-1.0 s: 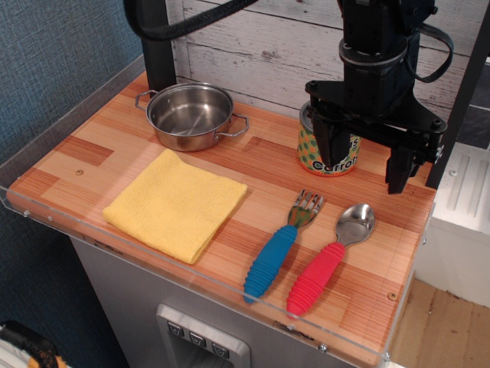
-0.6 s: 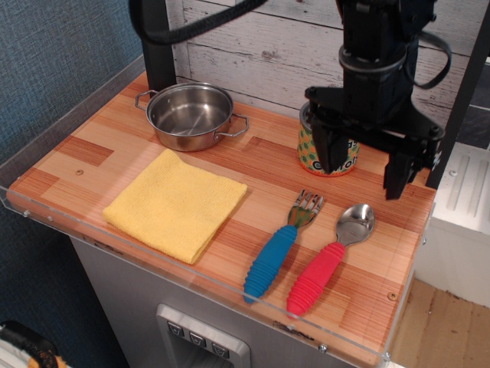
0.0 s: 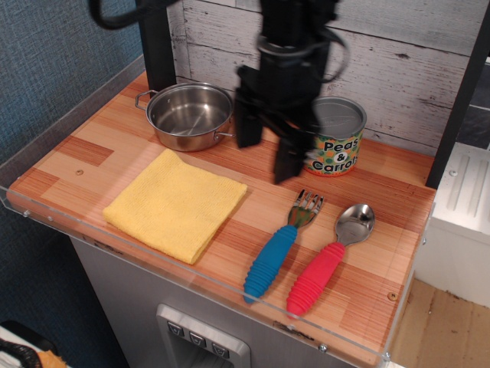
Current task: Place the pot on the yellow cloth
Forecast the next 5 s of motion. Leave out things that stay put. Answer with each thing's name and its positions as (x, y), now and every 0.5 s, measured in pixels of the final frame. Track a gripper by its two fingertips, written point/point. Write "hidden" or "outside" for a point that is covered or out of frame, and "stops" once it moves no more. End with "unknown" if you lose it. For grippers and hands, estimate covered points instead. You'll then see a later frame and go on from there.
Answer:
small steel pot: (191, 117) (191, 117) (191, 117) (191, 117) (191, 117) (187, 105) (184, 93) (190, 109) (185, 140) (180, 162) (178, 186)
black robot gripper: (248, 145)/(282, 181) (209, 130)/(236, 166) (186, 119)/(205, 154) (184, 128)/(200, 162) (185, 133)/(198, 159) (187, 128)/(195, 144) (189, 123)/(193, 130) (197, 142)/(200, 148) (194, 173)/(198, 181) (188, 199)/(192, 207) (185, 223)/(189, 232)

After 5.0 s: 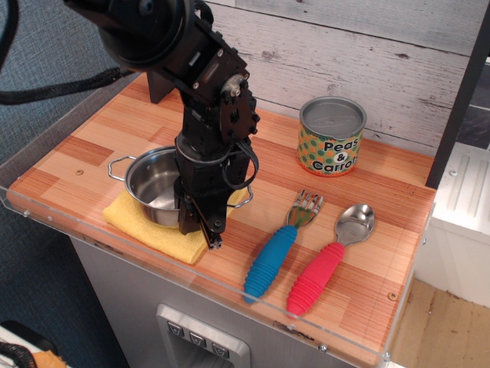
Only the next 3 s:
black robot gripper: (185, 223)/(189, 232) (177, 215)/(188, 237) (166, 201)/(190, 244) (176, 162)/(209, 195) (186, 123)/(228, 147) (142, 102)/(190, 119) (94, 100)/(148, 112)

